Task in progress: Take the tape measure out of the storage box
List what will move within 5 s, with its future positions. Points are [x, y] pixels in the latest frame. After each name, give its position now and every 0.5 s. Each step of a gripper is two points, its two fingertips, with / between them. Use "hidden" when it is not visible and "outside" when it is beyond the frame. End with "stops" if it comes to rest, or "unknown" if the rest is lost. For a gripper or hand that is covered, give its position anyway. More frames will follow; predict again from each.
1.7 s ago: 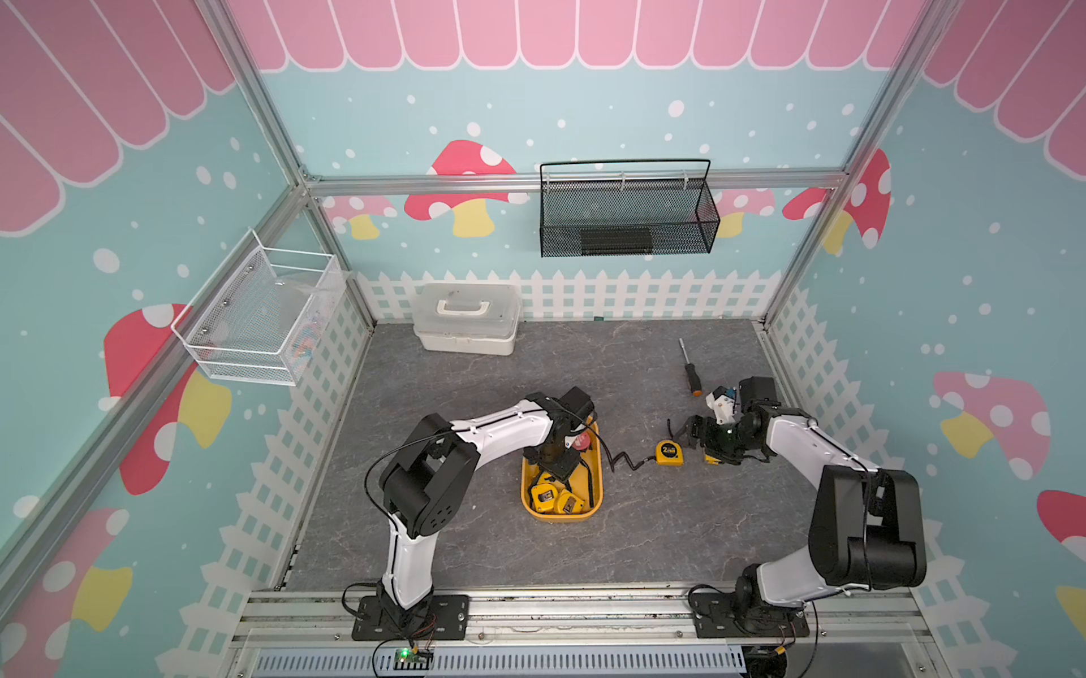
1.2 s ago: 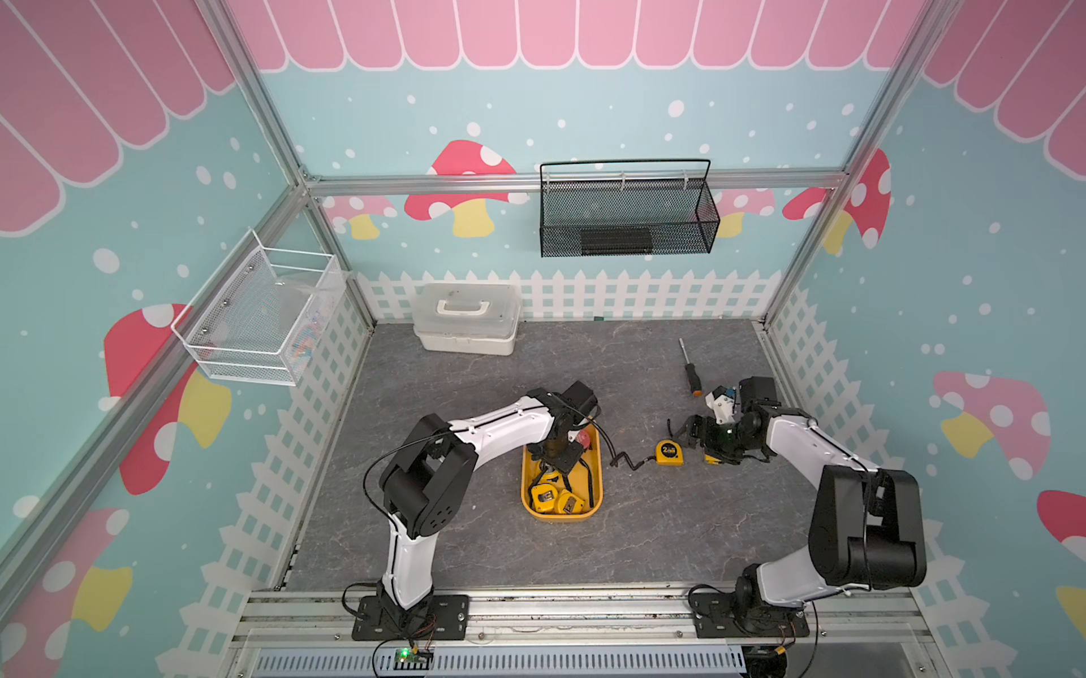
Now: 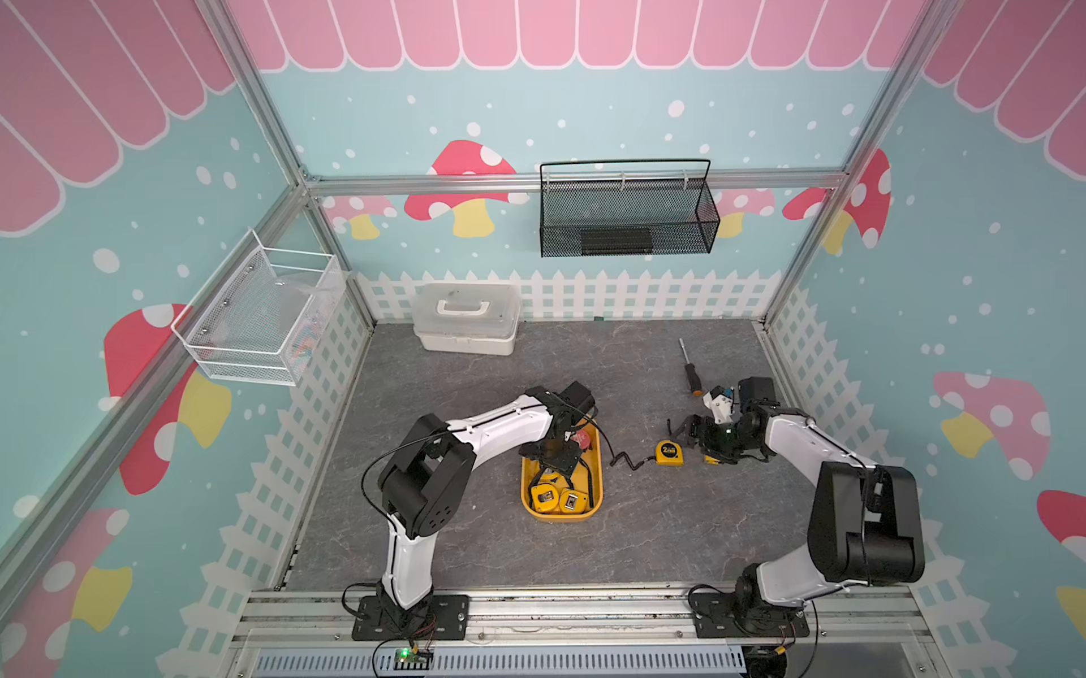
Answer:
yellow tape measure with black strap: [557, 478] [559, 478] [560, 478] hidden hidden hidden hidden hidden hidden [582, 431] [582, 431]
robot's left gripper: [536, 457]/[565, 470] [547, 467]/[575, 480] [546, 466]/[574, 481] [545, 471]/[569, 483] [551, 459]/[574, 471] [555, 441]/[577, 455] [565, 438]/[585, 455] [569, 433]/[588, 451] stops
robot's right gripper: [672, 438]/[700, 450] [672, 439]/[700, 451] [672, 439]/[700, 451] [672, 439]/[700, 450] [672, 439]/[700, 450] [657, 429]/[682, 438] [626, 420]/[646, 427] [593, 420]/[607, 425] [578, 421]/[591, 425] [574, 425]/[585, 429] [572, 427]/[581, 431]

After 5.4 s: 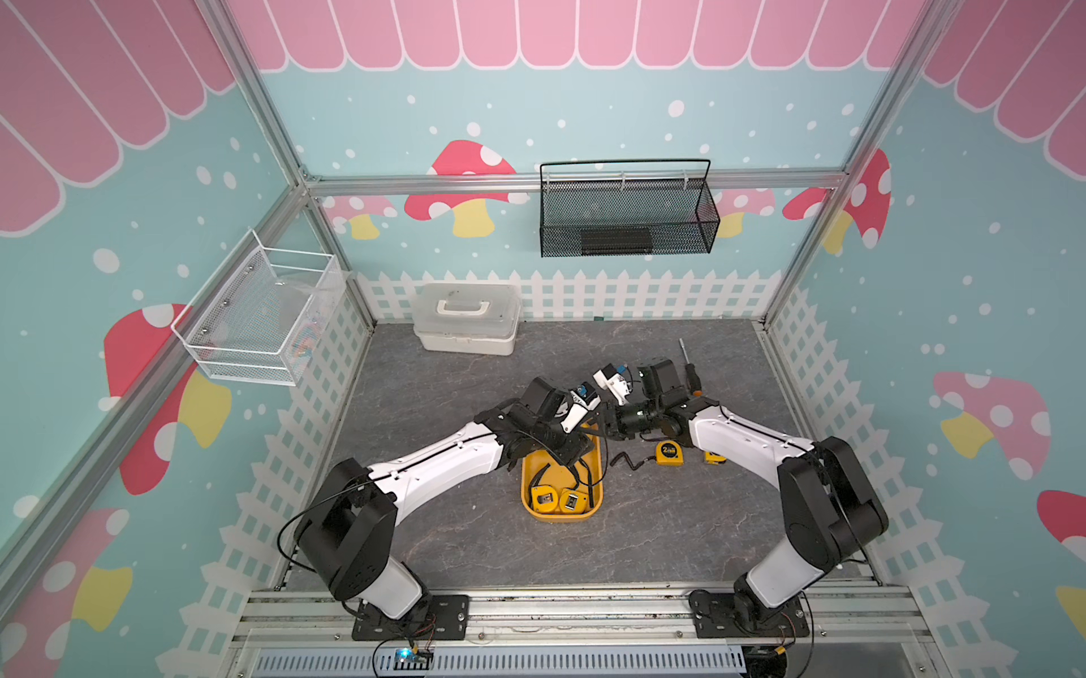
yellow tape measure with black strap: [582, 431] [584, 431] [584, 430] [586, 427] [618, 417] [621, 404] [623, 391] [631, 405] [640, 422] stops
robot's left gripper: [573, 428]/[591, 446] [573, 427]/[593, 447] [574, 422]/[596, 445] [550, 416]/[575, 440] [538, 412]/[565, 434] [542, 414]/[568, 436] stops
robot's right gripper: [574, 427]/[581, 429] [575, 427]/[581, 429] [574, 430]/[580, 432] [580, 424]/[585, 427] [619, 409]/[624, 412] [643, 403]/[649, 407] [630, 378]/[636, 382] [629, 402]/[635, 406] [641, 414]/[648, 418] [640, 414]/[648, 418] [643, 419]/[655, 424]

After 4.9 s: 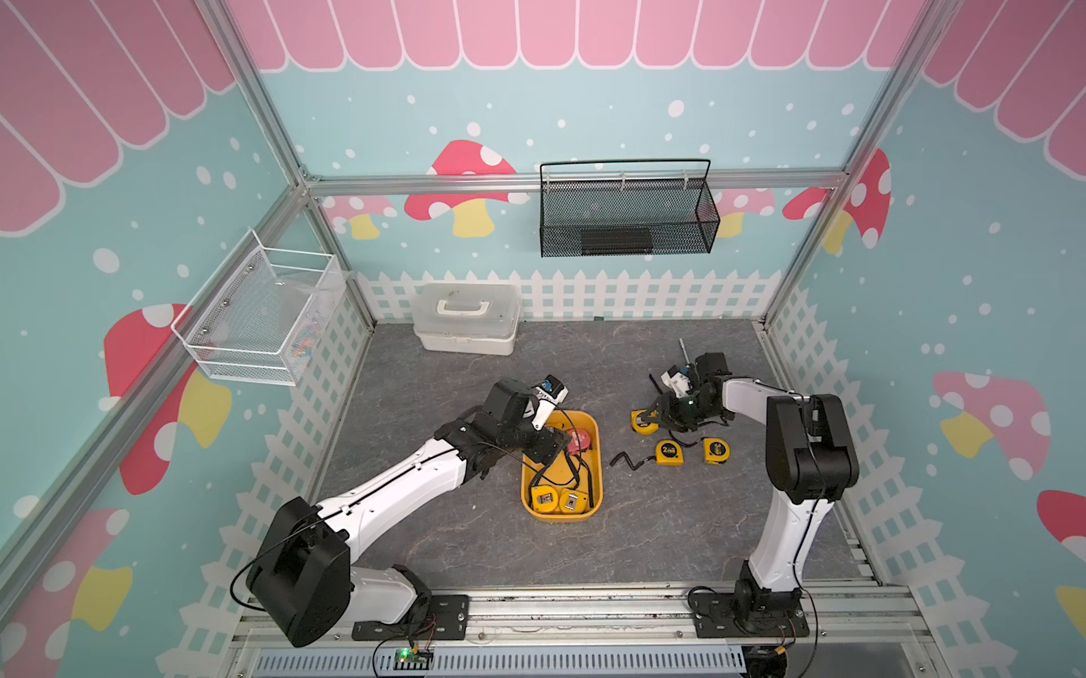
robot's left gripper: [543, 420]/[569, 440] [541, 421]/[567, 441] [534, 427]/[562, 444] [536, 442]/[565, 458] [541, 482]/[572, 497] [553, 489]/[583, 506] [558, 485]/[586, 504] [556, 468]/[584, 487] [558, 473]/[585, 492] [557, 488]/[582, 507] [560, 477]/[582, 493]
robot's right gripper: [643, 418]/[653, 423] [644, 420]/[660, 427] [651, 398]/[672, 404] [654, 403]/[675, 409] [651, 409]/[672, 415] [651, 410]/[671, 417] [650, 414]/[671, 421] stops

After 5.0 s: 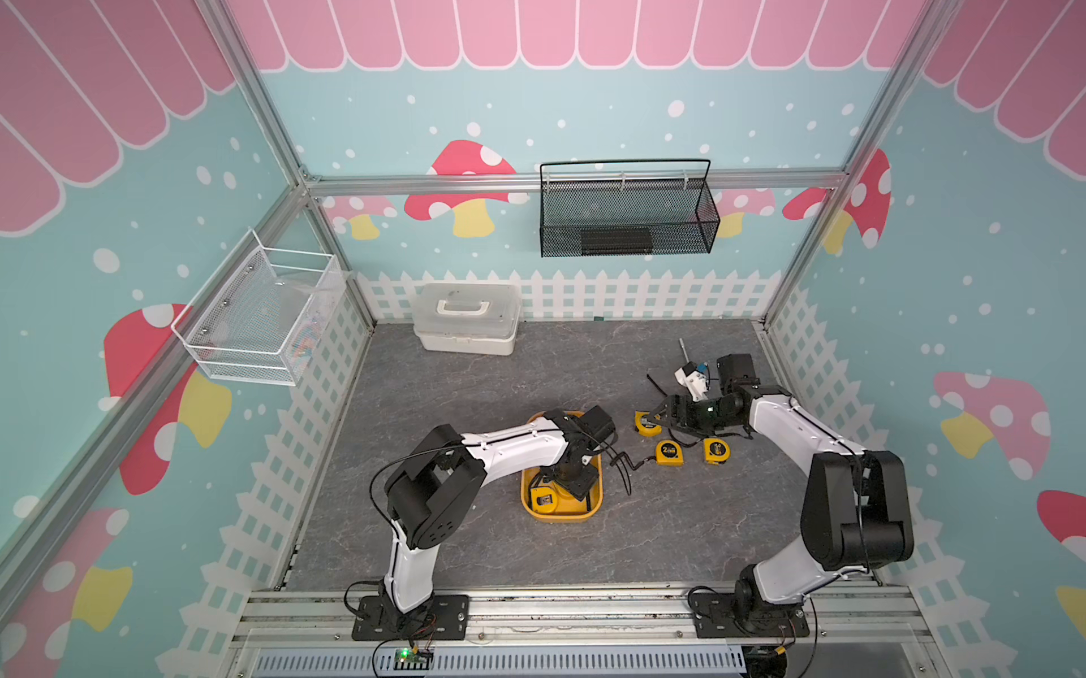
robot's left gripper: [560, 476]/[582, 492] [558, 468]/[581, 484] [555, 473]/[577, 488] [558, 470]/[578, 484] [558, 459]/[579, 472] [554, 437]/[576, 449] [558, 430]/[580, 443] stops
robot's right gripper: [649, 418]/[670, 425] [649, 420]/[670, 427] [649, 420]/[670, 427] [649, 419]/[670, 427] [645, 417]/[663, 425] [611, 420]/[623, 424] [588, 422]/[598, 426] [575, 420]/[585, 424] [571, 423]/[579, 426] stops

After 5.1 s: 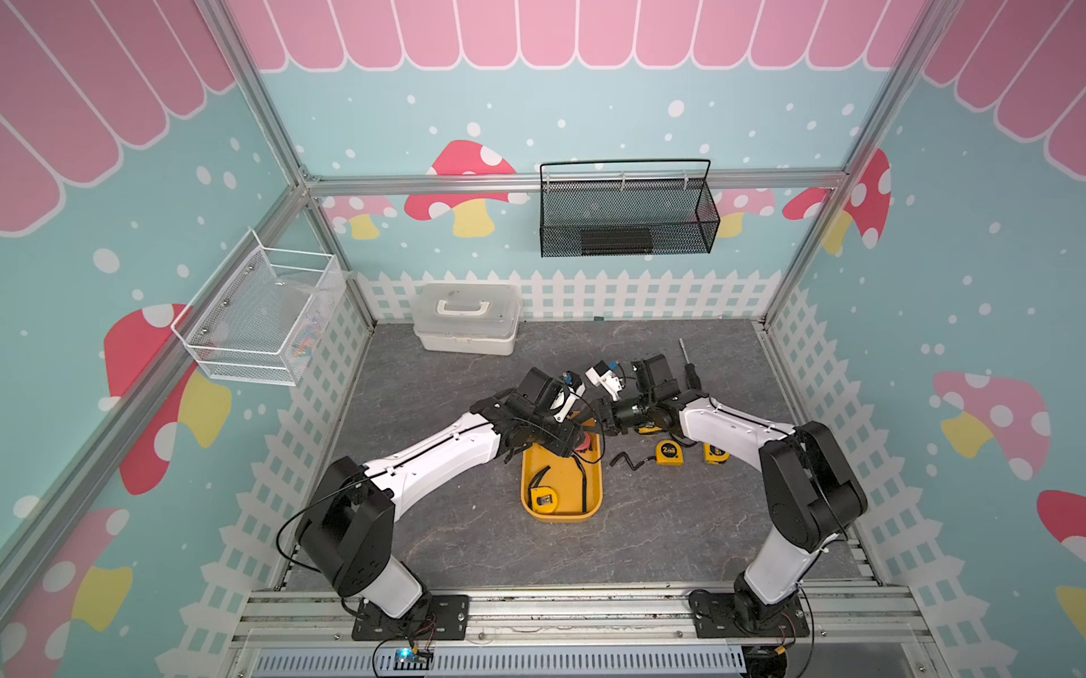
small yellow tape measure with black strap: [582, 425] [582, 425] [582, 425] [583, 425] [614, 400] [652, 384] [689, 394] [707, 413] [721, 424] stops
robot's left gripper: [561, 427]/[582, 439] [562, 427]/[583, 439] [560, 426]/[584, 441] [541, 427]/[567, 443] [514, 420]/[543, 434] [520, 423]/[549, 437] [523, 428]/[551, 442] stops
robot's right gripper: [569, 424]/[574, 426] [569, 425]/[573, 427] [569, 426]/[573, 428] [570, 425]/[573, 427] [593, 401]/[596, 403] [665, 372]/[669, 375] [695, 386]/[699, 390] [709, 407]/[715, 411] [725, 414]/[731, 419] stops

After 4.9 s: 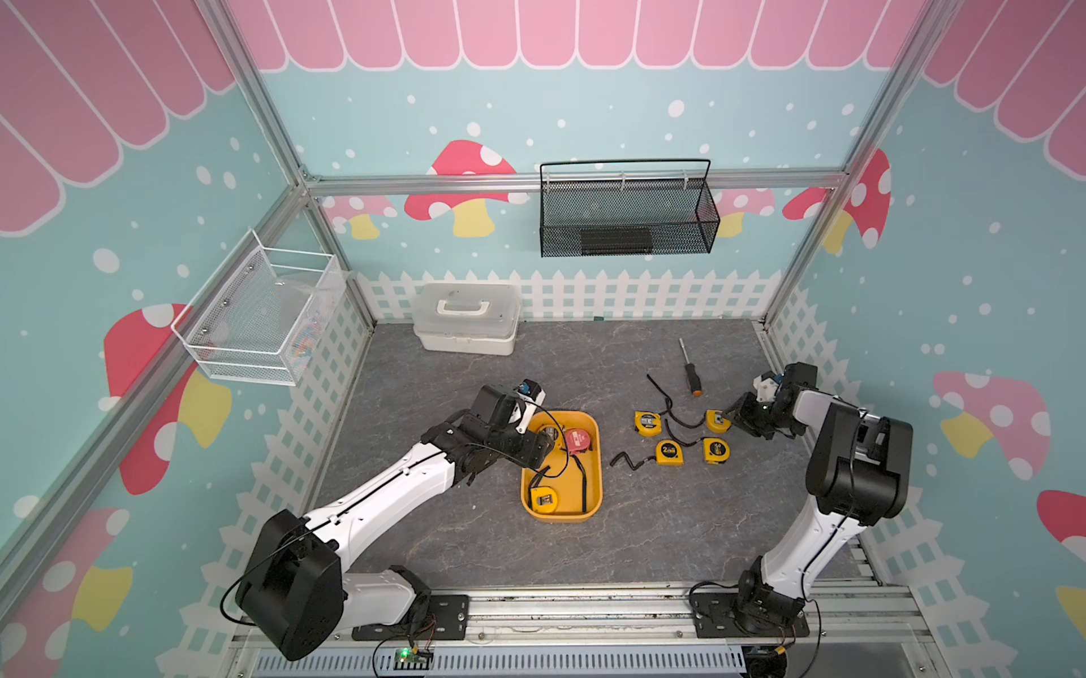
robot's right gripper: [723, 414]/[733, 421] [723, 416]/[734, 425] [719, 404]/[733, 415] [680, 427]/[696, 434] [660, 432]/[676, 438] [657, 426]/[674, 433] [656, 428]/[672, 435] stops

